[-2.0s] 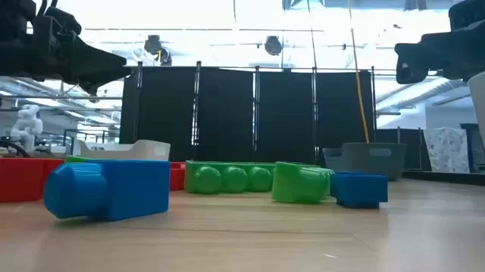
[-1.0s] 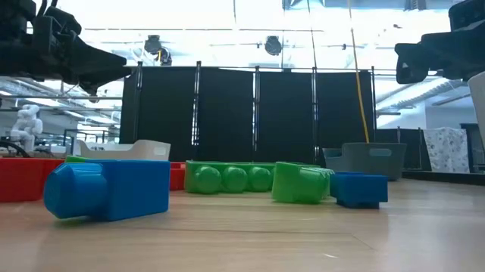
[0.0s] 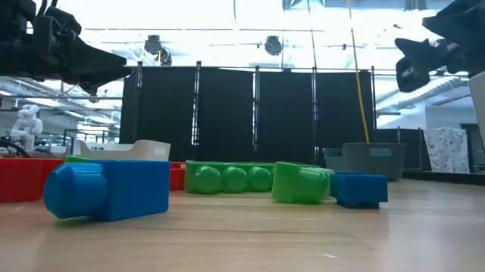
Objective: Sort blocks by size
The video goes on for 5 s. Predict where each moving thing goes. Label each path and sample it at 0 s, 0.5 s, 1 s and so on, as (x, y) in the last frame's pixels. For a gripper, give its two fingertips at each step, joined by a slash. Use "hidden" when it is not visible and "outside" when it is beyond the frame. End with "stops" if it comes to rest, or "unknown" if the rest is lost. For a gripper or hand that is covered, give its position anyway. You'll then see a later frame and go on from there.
robot's left gripper: (130, 72)/(125, 63) (130, 72)/(125, 63) (130, 65)/(125, 56) (130, 57)/(125, 47) (129, 46)/(123, 33) (129, 60)/(124, 48) (128, 74)/(123, 64) (127, 80)/(122, 70) stops
robot's right gripper: (418, 16)/(396, 34) outside/(401, 10) outside outside outside (339, 64)/(334, 69) (354, 133)/(331, 130) (329, 142)/(295, 130) (338, 187)/(297, 166) (315, 163)/(279, 142) (317, 168)/(281, 150)

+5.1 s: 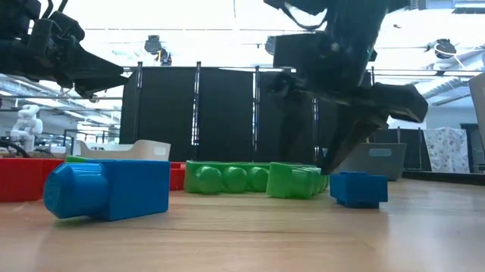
long green four-stud block: (296, 181) (309, 181) (298, 137) (335, 94) (351, 123) hidden hidden hidden hidden hidden hidden
small blue block: (353, 184) (376, 184) (377, 184) (377, 184) (377, 184) (377, 184) (377, 184) (377, 184) (378, 184) (380, 183) (328, 150)
robot's left gripper: (127, 82)/(121, 73) (127, 83)/(121, 74) (127, 83)/(121, 74) (127, 83)/(122, 74) (127, 83)/(122, 74) (127, 83)/(123, 74) (127, 84)/(123, 74) (127, 84)/(123, 75) (128, 92)/(124, 84) (128, 98)/(124, 91) (128, 98)/(124, 91)
robot's right gripper: (320, 173)/(284, 156) (323, 189)/(302, 178) (307, 137)/(295, 131) (342, 83)/(342, 83) (350, 107)/(350, 107) (358, 125)/(358, 124) (317, 59)/(314, 66) (382, 110)/(372, 119) (381, 175)/(373, 177) (372, 198)/(368, 195) (357, 182)/(354, 179)

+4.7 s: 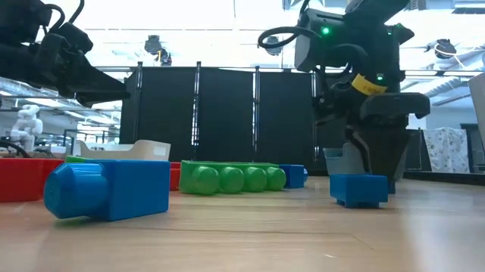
small blue block: (381, 183) (293, 128) (218, 89) (171, 83) (158, 102) (157, 104) (156, 106) (159, 114) (160, 114) (158, 109) (158, 114)
robot's left gripper: (128, 98)/(124, 91) (128, 98)/(124, 91) (129, 98)/(126, 90) (129, 99)/(126, 91) (129, 99)/(126, 91) (129, 99)/(126, 91) (115, 94)/(125, 91) (121, 94)/(130, 91) (134, 108)/(140, 102) (144, 100)/(146, 92) (143, 103)/(146, 96)
robot's right gripper: (369, 197)/(366, 194) (312, 137)/(311, 135) (209, 67)/(214, 68) (160, 76)/(167, 77) (158, 96)/(164, 98) (154, 100)/(159, 104) (151, 98)/(156, 103) (155, 96)/(160, 99) (151, 99)/(156, 102) (155, 94)/(160, 97) (156, 104)/(160, 107)

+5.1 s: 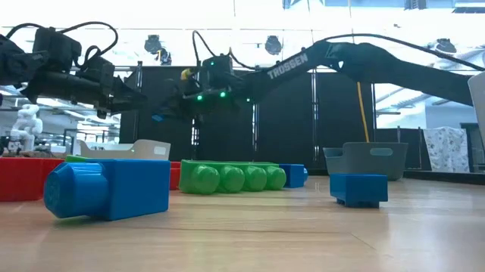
small blue block: (158, 115) (158, 131) hidden hidden hidden hidden hidden hidden hidden hidden hidden
white plastic basket: (124, 157) (124, 157) (124, 157) (124, 157) (124, 157) (125, 157) (128, 156) (138, 152) (148, 154) (152, 157) (152, 157)
robot's left gripper: (143, 103)/(146, 96) (143, 104)/(146, 97) (140, 113)/(145, 106) (131, 132)/(133, 132) (135, 143)/(135, 143) (159, 135)/(159, 135) (171, 150)/(171, 150) (173, 149)/(173, 149) (177, 145)/(177, 145) (172, 111)/(172, 111) (145, 42)/(144, 42)
robot's right gripper: (154, 103)/(158, 106) (153, 115)/(160, 120) (156, 111)/(166, 118) (182, 66)/(183, 67) outside outside outside outside outside (254, 4)/(254, 4) (325, 50)/(325, 50)

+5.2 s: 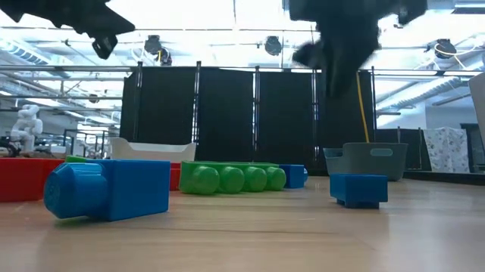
large blue block: (292, 176) (292, 176) (292, 176) (293, 176) (321, 125) (408, 45) hidden hidden hidden hidden hidden
robot's left gripper: (132, 28)/(131, 27) (131, 37)/(131, 37) (129, 43)/(128, 42) (129, 49)/(129, 49) (129, 50)/(129, 49) (129, 49)/(129, 49) (129, 50)/(129, 49) (129, 49)/(129, 49) (126, 55)/(126, 54) stops
robot's right gripper: (330, 104)/(325, 105) (315, 151)/(293, 144) (300, 169)/(279, 161) (298, 185)/(289, 182) (308, 126)/(301, 126) (470, 26)/(445, 46) outside (418, 43)/(393, 69) (375, 142)/(344, 148) (367, 177)/(336, 179) (353, 166)/(326, 170)

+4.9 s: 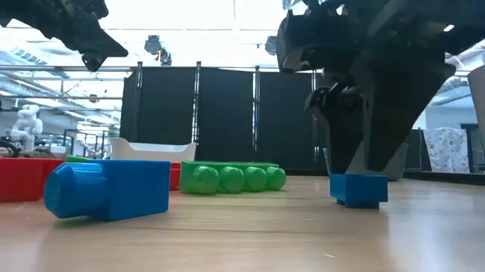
small blue block: (359, 191) (359, 191) (359, 191) (354, 190) (303, 160) (219, 98) (178, 97) (174, 130) hidden hidden hidden
robot's right gripper: (359, 166)/(331, 171) (344, 163)/(322, 171) (348, 161)/(325, 171) (347, 194)/(325, 196) (312, 181)/(306, 180) (190, 77)/(194, 75) (172, 95)/(178, 94) (165, 118)/(175, 117) (162, 86)/(171, 92) (173, 111)/(164, 111) (226, 125)/(211, 131)

